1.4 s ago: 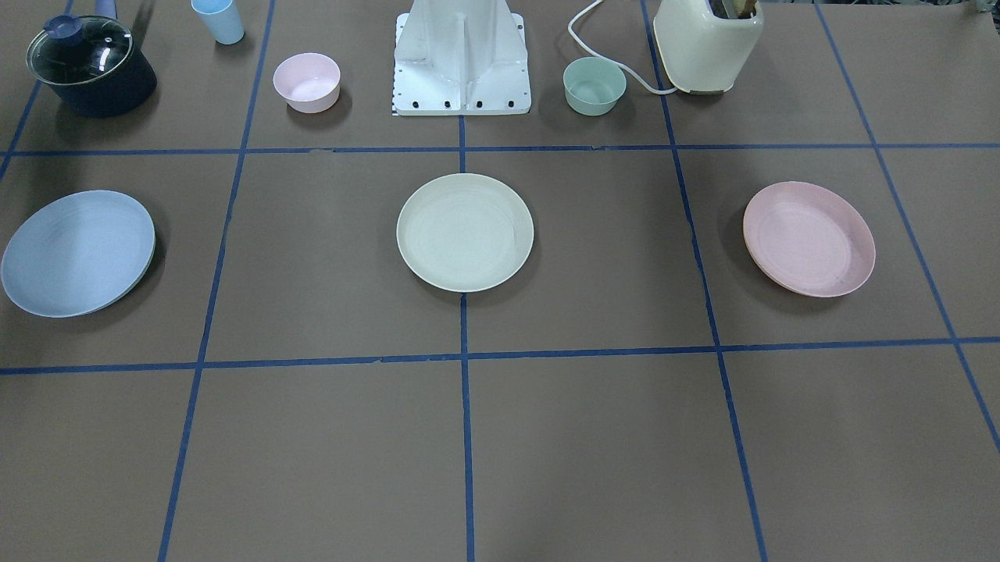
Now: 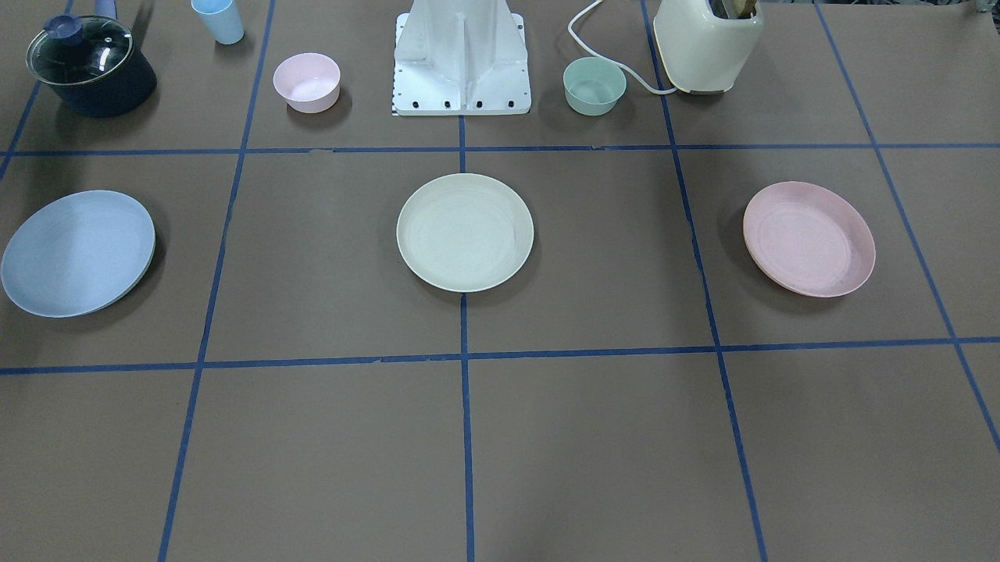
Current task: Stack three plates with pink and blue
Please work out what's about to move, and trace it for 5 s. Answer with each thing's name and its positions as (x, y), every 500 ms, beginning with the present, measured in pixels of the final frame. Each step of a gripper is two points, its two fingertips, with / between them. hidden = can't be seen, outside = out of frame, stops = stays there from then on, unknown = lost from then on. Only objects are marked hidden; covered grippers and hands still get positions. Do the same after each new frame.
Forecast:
pink plate: (809, 239) (809, 239) (809, 239) (809, 239) (809, 239) (809, 239) (757, 244) (699, 250) (641, 256) (587, 249) (535, 238)
robot's left gripper: outside outside/(947, 202) (936, 238)/(887, 221) (900, 243)/(858, 229) (882, 250)/(843, 239) (873, 252)/(848, 246) (851, 257)/(847, 256) (807, 267)/(805, 266) (723, 257)/(721, 257) (614, 235)/(612, 235) (564, 223)/(562, 223)

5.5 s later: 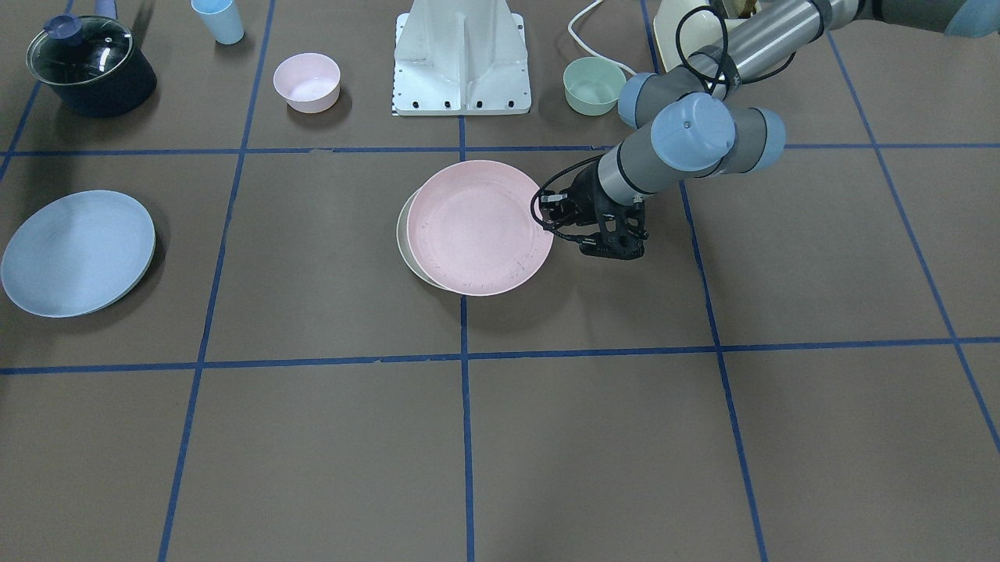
blue plate: (78, 253) (78, 253) (78, 253) (78, 253) (78, 253) (78, 253) (78, 253) (96, 262) (121, 275) (192, 268) (311, 243)
robot's left gripper: (546, 226)/(543, 226) (537, 222)/(535, 222) (537, 223)/(519, 218) (546, 220)/(511, 210) (548, 222)/(513, 212) (548, 222)/(513, 212) (548, 224)/(512, 214) (548, 224)/(511, 213) (560, 225)/(524, 214) (650, 253)/(613, 243) (726, 257)/(689, 248)
robot's right gripper: outside outside outside (4, 225)/outside (19, 245)/outside (39, 255)/outside (37, 258)/outside (24, 263)/(15, 265) (37, 269)/(30, 271) (117, 273)/(114, 273) (253, 239)/(251, 239)

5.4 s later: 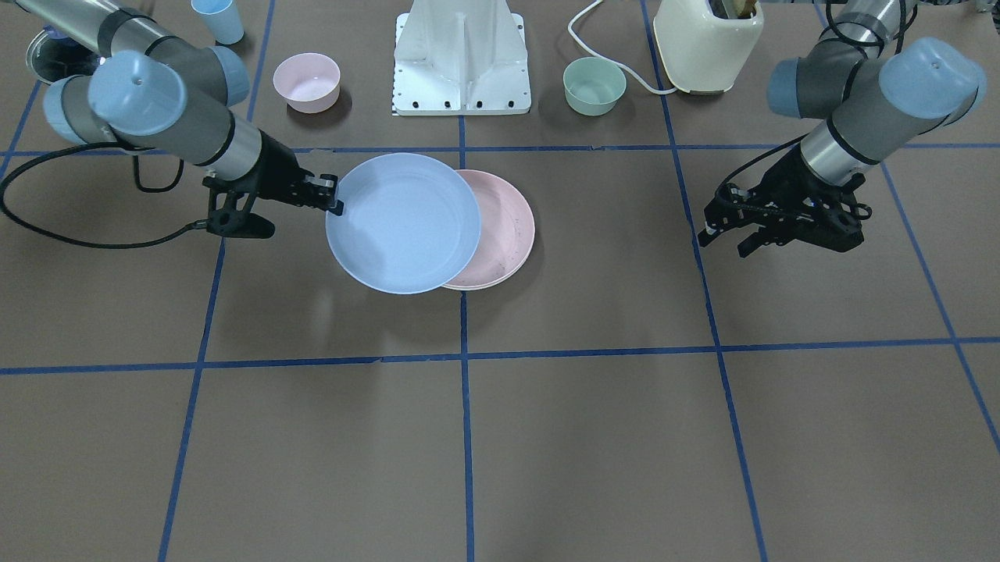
blue plate: (403, 223) (439, 220) (457, 220) (460, 223) stops
robot's left gripper: (736, 254)/(699, 244) (737, 253)/(700, 242) (736, 252)/(699, 242) (735, 252)/(698, 242) (734, 252)/(696, 241) (775, 256)/(728, 238) (904, 257)/(847, 237) outside/(939, 218) outside/(984, 201) stops
robot's right gripper: (339, 212)/(337, 212) (393, 202)/(390, 202) (397, 208)/(395, 208) (404, 207)/(401, 207) (407, 209)/(386, 209) (298, 235)/(252, 234) (102, 253)/(47, 259) outside outside stops

